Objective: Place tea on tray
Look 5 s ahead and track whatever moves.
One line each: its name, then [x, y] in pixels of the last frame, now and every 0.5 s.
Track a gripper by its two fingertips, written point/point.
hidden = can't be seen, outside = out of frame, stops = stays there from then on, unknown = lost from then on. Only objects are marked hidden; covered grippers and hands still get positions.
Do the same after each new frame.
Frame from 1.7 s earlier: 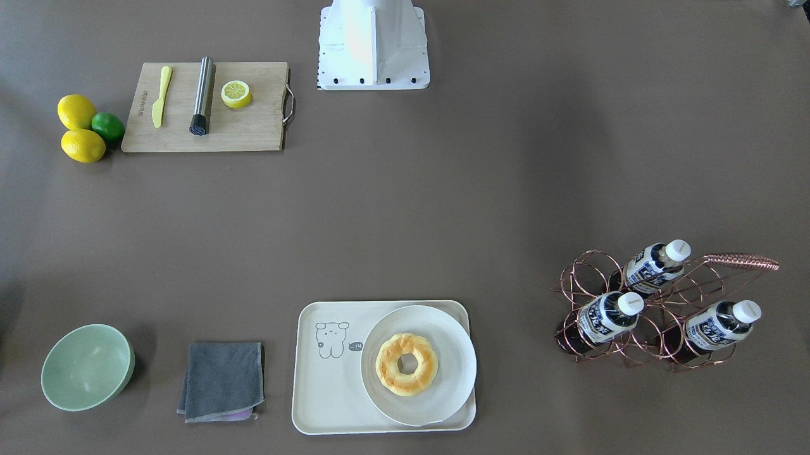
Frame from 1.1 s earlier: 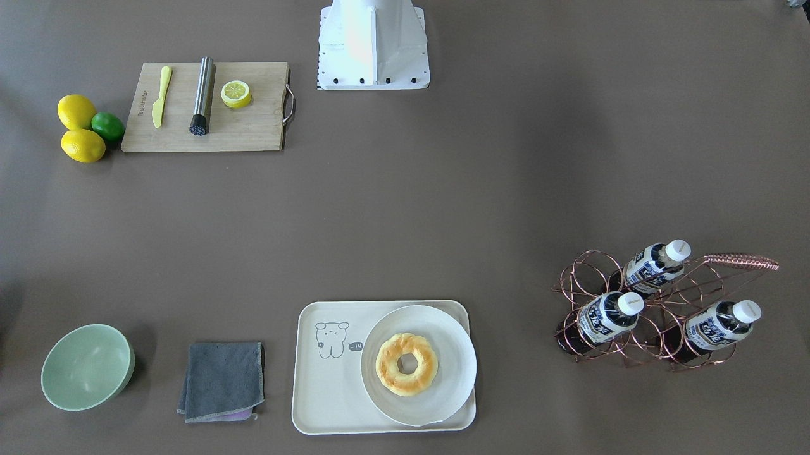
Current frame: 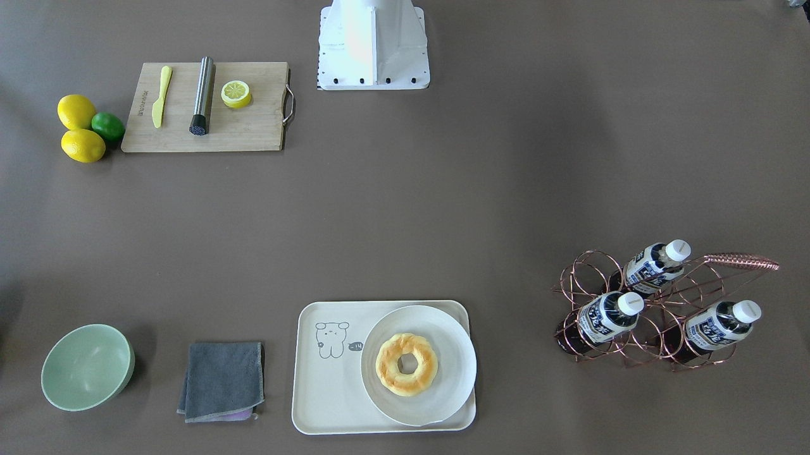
tea bottle with white cap: [649, 270] [649, 270] [649, 270] [649, 270] [649, 270] [649, 270] [650, 267] [620, 246] [584, 224] [549, 201] [461, 184]
robot's left gripper: outside outside [797, 195]/[736, 183] [720, 234]/[663, 224] [706, 262]/[654, 251] [688, 261]/[662, 256] [686, 258]/[666, 254] [715, 234]/[693, 231] [724, 203]/[699, 199] [601, 172]/[577, 168] [461, 152]/[439, 149]

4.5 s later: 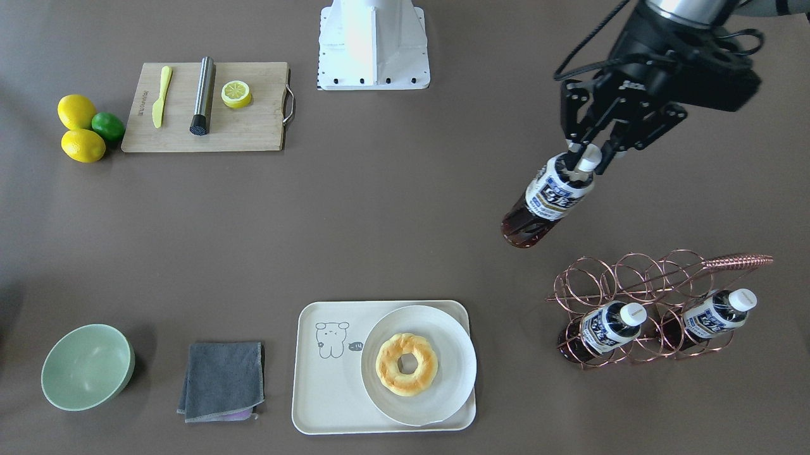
tea bottle with white cap: [548, 200] [458, 184] [401, 173] [393, 168] [386, 164] stops
robot's left gripper: [594, 171]/[570, 168] [457, 152]/[436, 148] [409, 149]/[389, 146] [396, 144]/[378, 141] [394, 141]/[376, 138] [395, 140]/[377, 137] [395, 140]/[377, 138] [401, 140]/[370, 135] [419, 138]/[367, 129] [514, 155]/[459, 145] [614, 167]/[555, 154]
robot's right gripper: outside outside outside outside outside outside outside outside outside [14, 197]/outside [219, 194]/[165, 202]

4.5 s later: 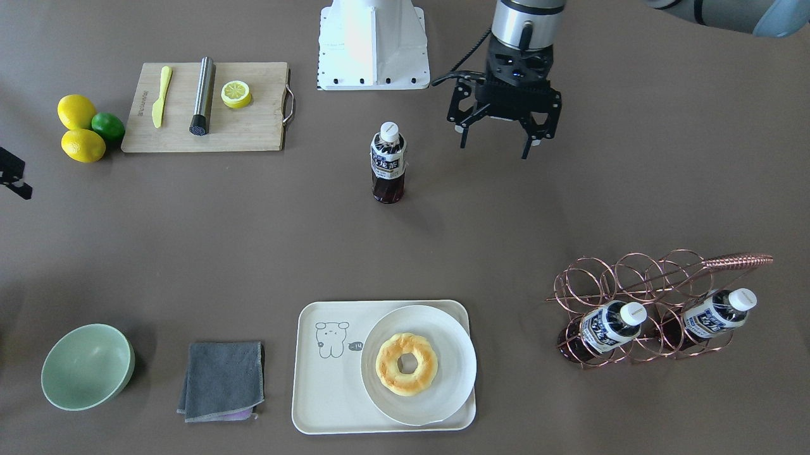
tea bottle with white cap: [387, 164] [387, 164] [387, 164] [387, 164] [388, 164] [389, 164] [390, 164] [374, 185] [353, 238] [329, 313] [315, 356]
robot's left gripper: [519, 156]/[464, 145] [618, 167]/[559, 154] [713, 179]/[652, 165] [743, 183]/[683, 167] [762, 177]/[703, 159] [763, 174]/[706, 156] [764, 175]/[707, 157] [789, 167]/[731, 150] outside/[774, 124] outside/[789, 115] outside/[790, 113]
robot's right gripper: [21, 197]/outside [225, 193]/[172, 201] [344, 152]/[294, 155] [396, 130]/[349, 130] [413, 128]/[370, 129] [406, 143]/[376, 143] [401, 146]/[382, 146] [399, 154]/[379, 154] [356, 221]/[333, 219] [328, 328]/[303, 326] [321, 360]/[296, 358]

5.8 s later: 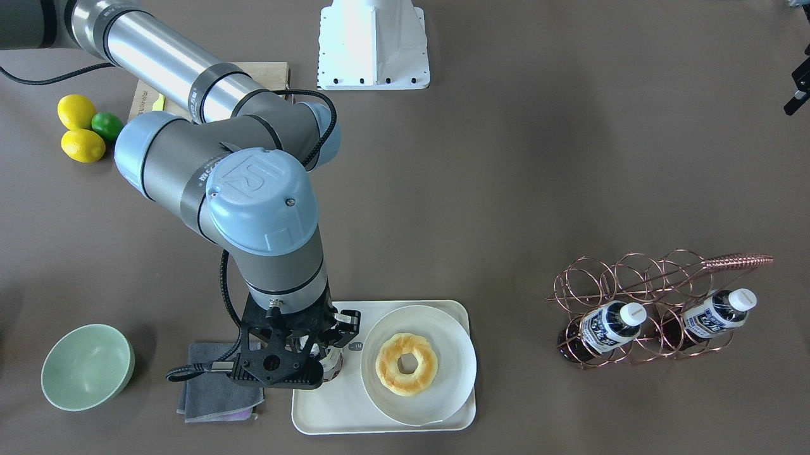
robot's left gripper: outside/[790, 112] outside/[790, 114] outside/[790, 114] outside/[790, 114] outside/[802, 114] outside outside outside/[808, 114] outside outside outside
robot's right gripper: [324, 356]/[300, 355] [325, 354]/[300, 353] [345, 345]/[277, 343] [213, 277]/[136, 278] outside outside outside outside stops

